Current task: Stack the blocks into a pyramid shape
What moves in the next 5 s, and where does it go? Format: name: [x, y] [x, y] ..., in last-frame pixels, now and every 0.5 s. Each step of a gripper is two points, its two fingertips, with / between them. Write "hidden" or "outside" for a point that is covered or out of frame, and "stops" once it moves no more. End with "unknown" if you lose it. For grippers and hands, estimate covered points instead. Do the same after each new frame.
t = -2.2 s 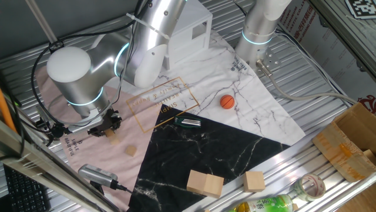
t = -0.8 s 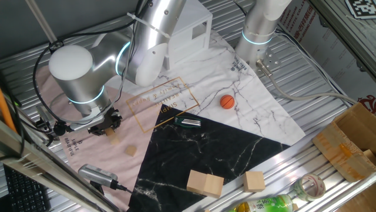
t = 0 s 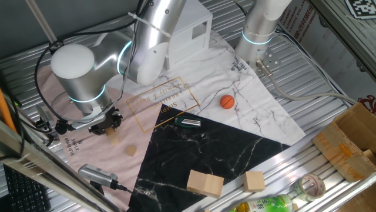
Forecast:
gripper: [114, 130]/[107, 133] [114, 130]/[107, 133] [114, 130]/[107, 133] [113, 130]/[107, 133] [113, 130]/[107, 133] [113, 130]/[107, 133] [113, 130]/[107, 133] [114, 130]/[106, 133] [115, 129]/[106, 134] [117, 128]/[103, 135] [119, 128]/[99, 137]

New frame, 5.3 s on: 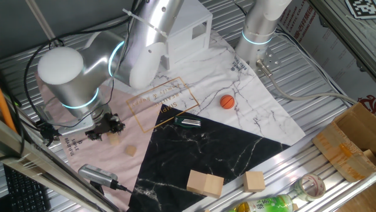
gripper: [119, 131]/[100, 138] [123, 142]/[107, 143] [129, 147]/[114, 145] [132, 146]/[123, 142] [134, 153]/[121, 147] [136, 155]/[124, 150] [135, 154]/[126, 150] stops

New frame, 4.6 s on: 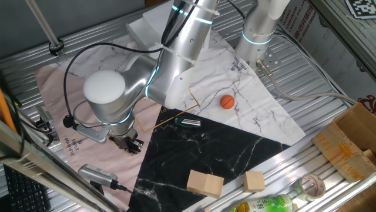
small wooden cube: [130, 151] [130, 151] [130, 151] [130, 151] [130, 151] [129, 151] [126, 148] [119, 145] [115, 139] [112, 136] [110, 133]
gripper: [134, 153]/[127, 149] [134, 153]/[127, 150] [134, 153]/[127, 150] [134, 153]/[127, 150] [134, 153]/[127, 150] [130, 153]/[124, 151] [126, 150]/[120, 148] [121, 144]/[114, 142] [116, 140]/[109, 138] [113, 137]/[107, 134] [110, 134]/[105, 130]

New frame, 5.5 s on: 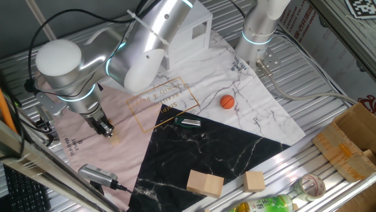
small wooden cube: [107, 133] [106, 134] [106, 134] [105, 134] [105, 134] [105, 134] [105, 135] [106, 135] [104, 135] [102, 135] [98, 134]
gripper: [107, 135]/[103, 130] [107, 135]/[103, 130] [107, 135]/[103, 130] [107, 135]/[103, 130] [107, 135]/[103, 130] [107, 135]/[103, 130] [106, 135]/[103, 130] [106, 135]/[103, 129] [106, 135]/[104, 129] [103, 135]/[100, 129] [97, 133]/[94, 128]

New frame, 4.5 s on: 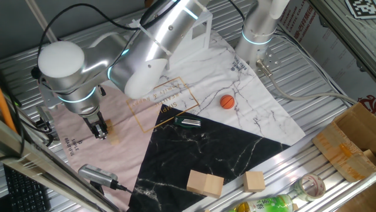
small wooden cube: [102, 135] [98, 134] [94, 133] [98, 135] [105, 136] [105, 136] [106, 136] [105, 133] [104, 131] stops
gripper: [103, 135]/[101, 129] [99, 134]/[97, 128] [95, 134]/[93, 128] [100, 135]/[97, 129] [107, 135]/[104, 130] [106, 136]/[103, 130] [106, 136]/[103, 131] [107, 136]/[104, 130] [105, 133]/[102, 127] [105, 129]/[102, 124] [105, 128]/[102, 123]

